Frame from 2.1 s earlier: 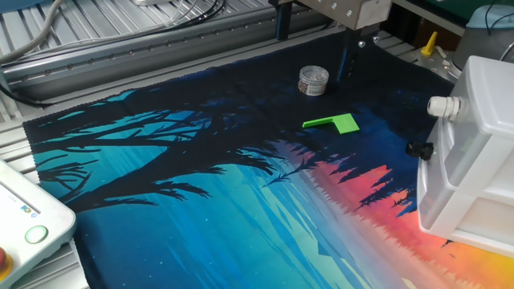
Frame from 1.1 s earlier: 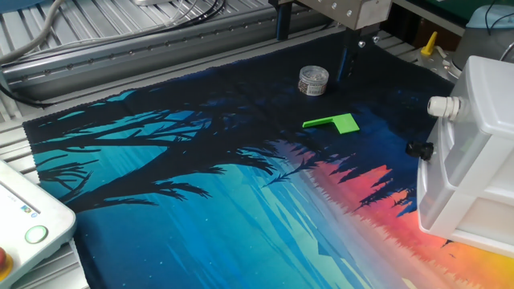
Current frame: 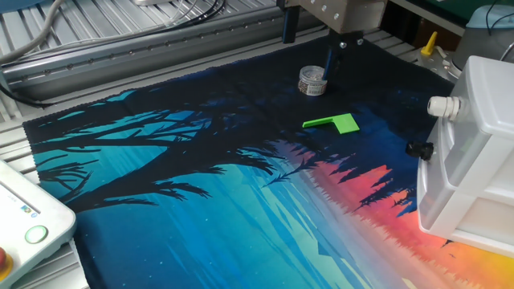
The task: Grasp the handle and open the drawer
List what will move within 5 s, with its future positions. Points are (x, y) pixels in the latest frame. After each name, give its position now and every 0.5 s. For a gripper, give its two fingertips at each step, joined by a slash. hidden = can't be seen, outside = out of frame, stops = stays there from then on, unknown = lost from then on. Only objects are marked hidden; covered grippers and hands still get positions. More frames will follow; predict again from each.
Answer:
robot gripper: (288, 43)/(329, 81) (293, 49)/(322, 74) (301, 56)/(317, 69) (310, 62)/(317, 66) (323, 64)/(329, 67) (340, 66)/(347, 68) (346, 71)/(353, 74) (354, 77)/(361, 80) (355, 81)/(362, 85) (344, 81)/(350, 86) (345, 82)/(351, 87)

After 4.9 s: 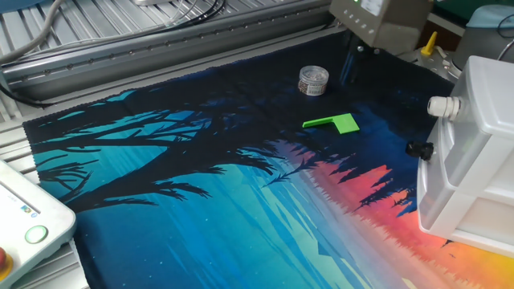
robot gripper: (344, 81)/(349, 86) (352, 85)/(358, 91) (361, 90)/(366, 96) (360, 78)/(370, 94) (355, 58)/(373, 88) (354, 54)/(371, 86) (359, 57)/(374, 88) (372, 71)/(382, 95) (386, 87)/(395, 110) (404, 88)/(414, 113) (411, 94)/(421, 119)

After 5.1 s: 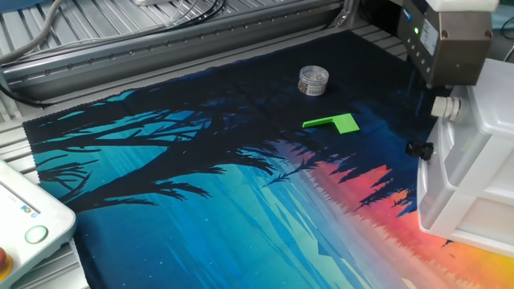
robot gripper: (412, 96)/(422, 120) (418, 99)/(429, 124) (422, 100)/(430, 123) (422, 100)/(429, 119) (419, 97)/(433, 121) (419, 97)/(439, 125) (422, 99)/(443, 127) (426, 104)/(440, 124) (427, 106)/(438, 120) (423, 104)/(434, 117) (417, 102)/(426, 115)

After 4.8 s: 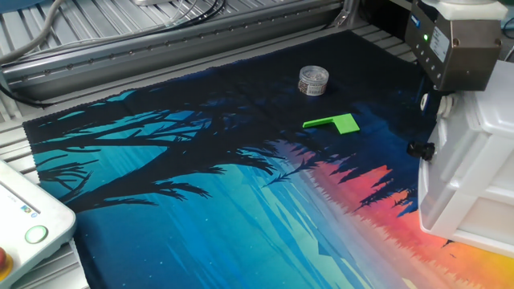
translucent plastic drawer with white knob: (488, 131) (482, 128) (471, 124) (462, 121) (451, 118) (440, 113) (433, 110) stops
robot gripper: (420, 103)/(430, 116) (412, 101)/(422, 114) (399, 97)/(410, 110) (389, 94)/(399, 107) (375, 90)/(385, 103) (363, 86)/(373, 99) (354, 81)/(365, 94) (349, 79)/(362, 94) (346, 79)/(363, 97) (343, 78)/(364, 100) (337, 69)/(362, 92)

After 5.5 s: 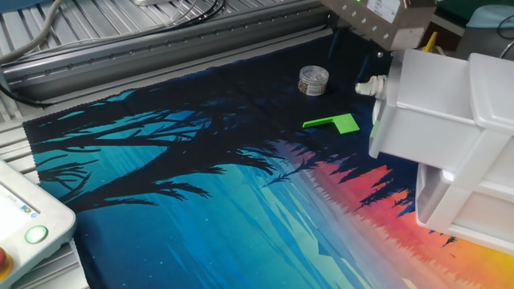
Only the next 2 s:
robot gripper: (331, 59)/(361, 81) (338, 50)/(368, 75) (345, 40)/(376, 66) (347, 35)/(373, 58) (348, 34)/(369, 54)

